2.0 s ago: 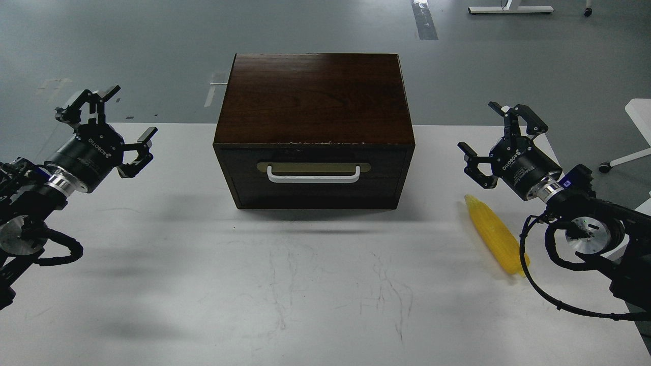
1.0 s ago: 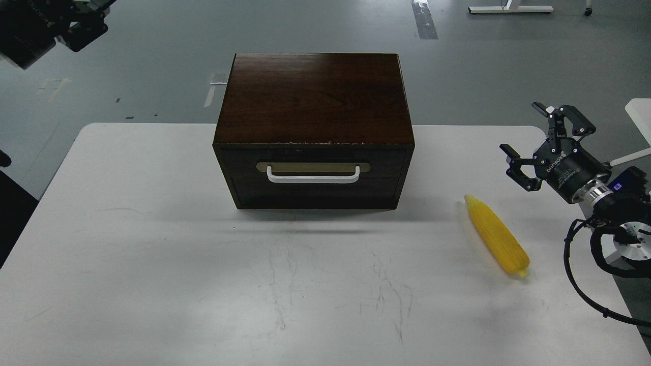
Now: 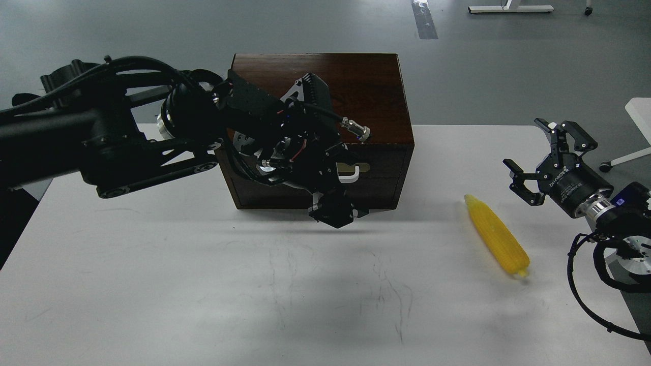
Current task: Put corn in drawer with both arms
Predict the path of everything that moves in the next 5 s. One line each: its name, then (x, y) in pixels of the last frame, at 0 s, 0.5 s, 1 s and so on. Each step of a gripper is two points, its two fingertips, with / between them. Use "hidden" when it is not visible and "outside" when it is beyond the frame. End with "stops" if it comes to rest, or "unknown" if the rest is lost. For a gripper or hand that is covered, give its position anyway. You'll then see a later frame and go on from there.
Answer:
dark wooden drawer with white handle: (314, 171) (314, 171) (314, 171) (314, 171) (314, 171) (315, 174) (315, 180) (316, 186) (317, 191) (317, 192) (312, 194)
robot's left gripper: (366, 204)/(355, 157) (341, 220)/(336, 174) (336, 217)/(331, 172) (330, 214)/(323, 170) (318, 214)/(312, 171) (312, 224)/(307, 181) (326, 250)/(326, 204) (330, 273)/(334, 223) (330, 287)/(335, 236) (327, 291)/(333, 240) (318, 277)/(327, 227)

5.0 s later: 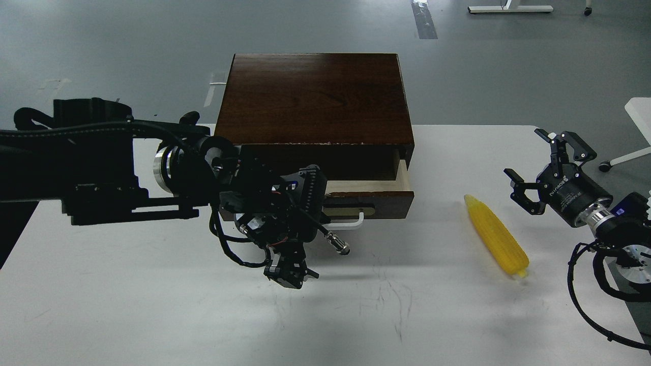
yellow corn cob: (497, 235) (497, 235) (497, 235) (497, 235) (497, 235) (497, 235) (497, 235) (497, 235) (498, 233) (498, 231) (428, 181)
robot's left gripper: (318, 278)/(328, 228) (304, 272)/(316, 223) (313, 269)/(329, 218) (353, 230)/(354, 167) outside/(256, 8) (133, 39)/(155, 87) (119, 68)/(149, 110) (129, 67)/(160, 109) (126, 64)/(157, 106) (125, 62)/(156, 105) (121, 56)/(154, 98)
robot's right gripper: (539, 133)/(510, 169) (539, 133)/(509, 169) (538, 133)/(509, 169) (538, 138)/(509, 174) (539, 144)/(511, 180) (542, 153)/(525, 191) (532, 175)/(546, 201) (518, 225)/(547, 230) (493, 233)/(517, 232) (503, 241)/(504, 241) (490, 98)/(491, 98)

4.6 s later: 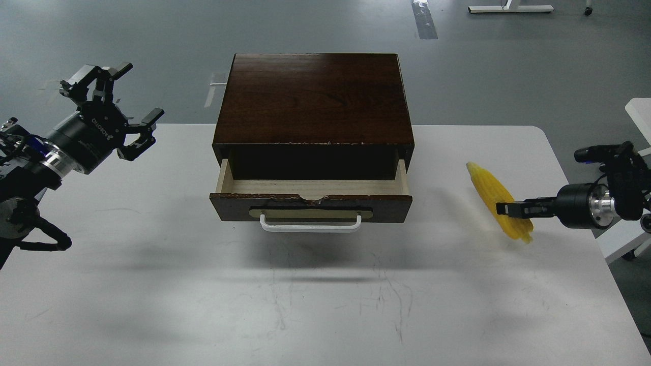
yellow corn cob: (500, 201) (400, 173) (299, 144) (292, 160) (308, 168) (315, 173) (318, 176) (323, 176) (328, 180) (330, 188) (330, 188)
robot's right gripper: (504, 222)/(505, 222) (455, 71)/(456, 70) (312, 122)/(312, 121) (305, 165)/(305, 163) (328, 172)/(329, 169) (333, 183)/(336, 166) (334, 189)/(337, 165) (334, 191)/(338, 162) (333, 191)/(338, 162) (299, 142)/(319, 103) outside/(419, 17)

